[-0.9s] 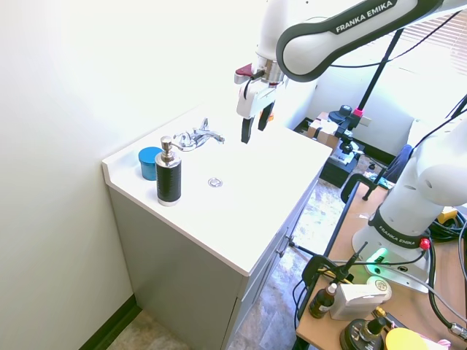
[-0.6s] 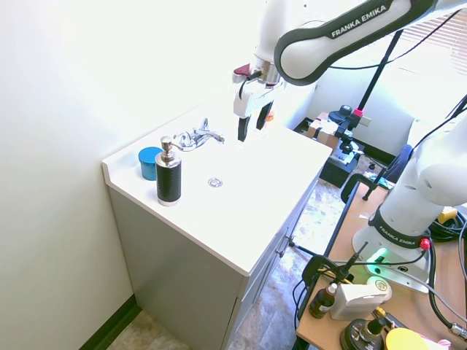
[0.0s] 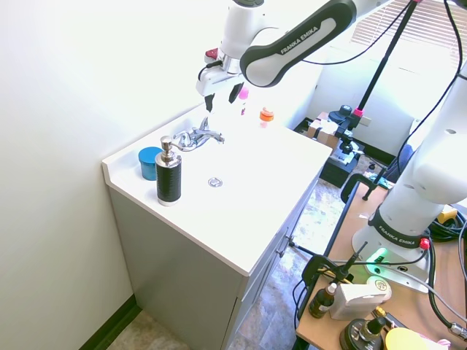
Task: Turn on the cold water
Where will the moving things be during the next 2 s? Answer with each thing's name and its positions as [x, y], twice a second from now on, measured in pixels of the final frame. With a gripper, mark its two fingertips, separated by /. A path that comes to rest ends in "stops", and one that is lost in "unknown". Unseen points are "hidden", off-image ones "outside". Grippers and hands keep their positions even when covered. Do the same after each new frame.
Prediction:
robot gripper: [210, 112]/[231, 103] [204, 107]/[225, 99] [207, 115]/[228, 106] [212, 118]/[233, 110] [215, 120]/[236, 112]

